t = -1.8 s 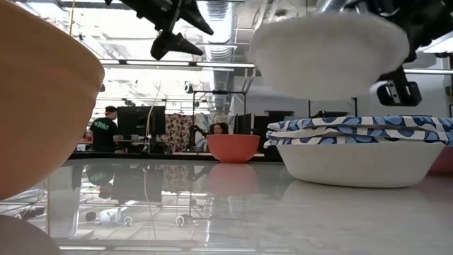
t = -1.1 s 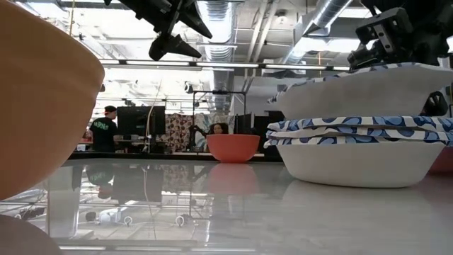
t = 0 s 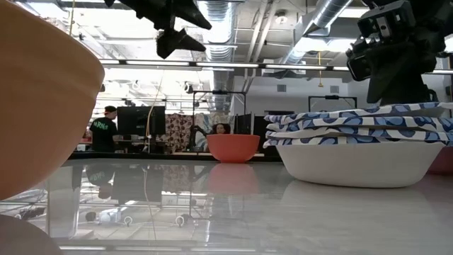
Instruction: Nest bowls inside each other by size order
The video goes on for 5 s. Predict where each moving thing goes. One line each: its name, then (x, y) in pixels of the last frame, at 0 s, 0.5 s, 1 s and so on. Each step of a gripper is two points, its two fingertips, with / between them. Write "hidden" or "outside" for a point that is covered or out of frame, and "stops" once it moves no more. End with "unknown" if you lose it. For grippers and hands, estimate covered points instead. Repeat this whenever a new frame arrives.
pink plastic bowl: (439, 148) (439, 148) (439, 148) (439, 148) (439, 148) (417, 136) (384, 116) (355, 106) (329, 101) (307, 96) (291, 89)
robot's left gripper: (205, 48)/(210, 28) (200, 50)/(202, 29) (197, 53)/(199, 31) (197, 53)/(200, 31) (197, 53)/(200, 31) (197, 54)/(200, 33) (197, 56)/(201, 37) stops
robot's right gripper: (368, 98)/(377, 116) (382, 95)/(389, 111) (395, 98)/(401, 105) (411, 126)/(415, 127) (422, 146)/(424, 144) (404, 131)/(404, 131) (368, 106)/(368, 106) (351, 101)/(351, 101) (325, 97)/(325, 97) (311, 93)/(310, 93) (299, 88)/(299, 88)

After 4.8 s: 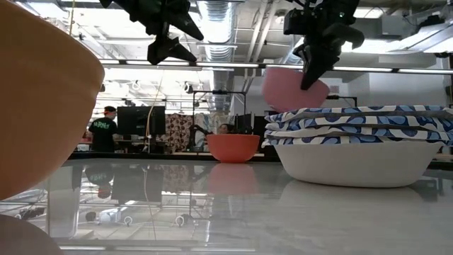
pink plastic bowl: (294, 93) (287, 82) (280, 72) (272, 60) (277, 46) (306, 43) (331, 49) (341, 49) (344, 50) (344, 82) (343, 93)
robot's left gripper: (196, 59)/(202, 40) (196, 59)/(202, 40) (196, 59)/(202, 40) (196, 59)/(202, 40) (196, 58)/(202, 38) (196, 58)/(201, 38) (192, 62)/(198, 44) (192, 63)/(198, 45) (192, 64)/(198, 47) (191, 66)/(197, 49) (189, 67)/(196, 50)
robot's right gripper: (302, 89)/(301, 89) (297, 81)/(297, 81) (292, 70)/(291, 70) (288, 54)/(287, 54) (301, 36)/(299, 36) (352, 31)/(350, 31) (384, 49)/(382, 49) (399, 42)/(396, 42) (405, 43)/(402, 43) (407, 90)/(404, 90) (410, 88)/(407, 88)

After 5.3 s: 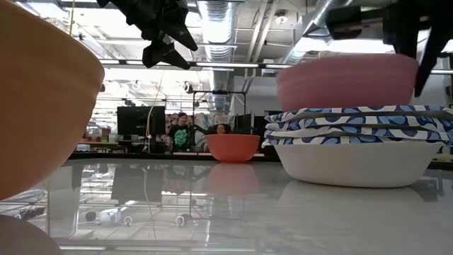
white paper bowl with blue patterned rim: (359, 132) (359, 134) (361, 141) (362, 141) (361, 143) (360, 144) (357, 145) (357, 145) (360, 142) (362, 140) (362, 138)
pink plastic bowl: (348, 98) (355, 115) (359, 123) (360, 124) (358, 126) (356, 127) (353, 128) (352, 128) (358, 125) (355, 125) (353, 124)
robot's right gripper: (419, 96)/(416, 96) (432, 110)/(429, 110) (441, 124)/(437, 124) (448, 132)/(445, 132) (448, 139)/(444, 139) (436, 139)/(433, 139) (441, 153)/(437, 153) (442, 153)/(437, 153) (443, 154)/(415, 154) (449, 148)/(404, 149) (445, 139)/(404, 140)

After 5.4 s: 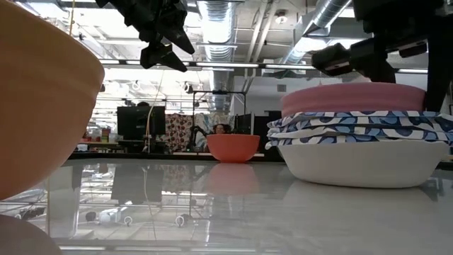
white paper bowl with blue patterned rim: (362, 137) (362, 137) (362, 137) (362, 137) (366, 142) (367, 144) (359, 142) (354, 140) (356, 140) stops
stack of blue-rimmed paper bowls: (363, 151) (363, 151) (363, 151) (363, 151) (367, 153) (367, 154) (359, 153) (353, 152) (355, 151) stops
pink plastic bowl: (355, 123) (355, 123) (355, 123) (355, 123) (359, 127) (358, 130) (350, 128) (345, 127) (347, 126) stops
robot's right gripper: (439, 120)/(399, 124) (386, 74)/(365, 78) (347, 114)/(346, 114) (343, 152)/(342, 152) (359, 171)/(358, 171) (349, 171)/(348, 171) (351, 171)/(346, 171) (336, 161)/(327, 161) (335, 146)/(327, 146) (361, 106)/(352, 108) (405, 77)/(402, 80)

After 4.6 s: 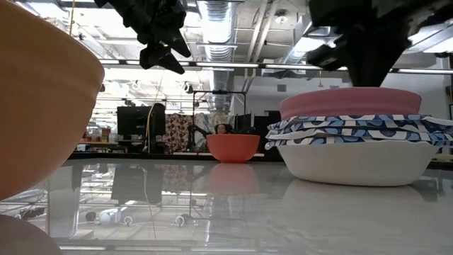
robot's right gripper: (371, 97)/(363, 99) (416, 73)/(414, 76) outside outside outside outside outside outside outside (448, 82)/(448, 82) (402, 87)/(402, 88)

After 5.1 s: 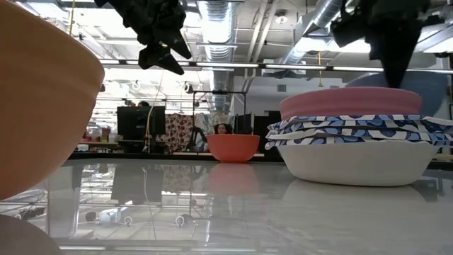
blue plastic bowl: (397, 99) (364, 100) (339, 99) (314, 97) (302, 84) (304, 61) (321, 55) (345, 60) (338, 64) (337, 63) (342, 70)
robot's right gripper: (395, 90)/(394, 90) (358, 97)/(358, 97) (340, 97)/(340, 97) (334, 93)/(333, 93) (336, 83)/(335, 83) (346, 62)/(344, 62) (372, 37)/(370, 37) (407, 62)/(404, 62) (398, 66)/(396, 66) (399, 66)/(397, 66) (403, 72)/(401, 72)

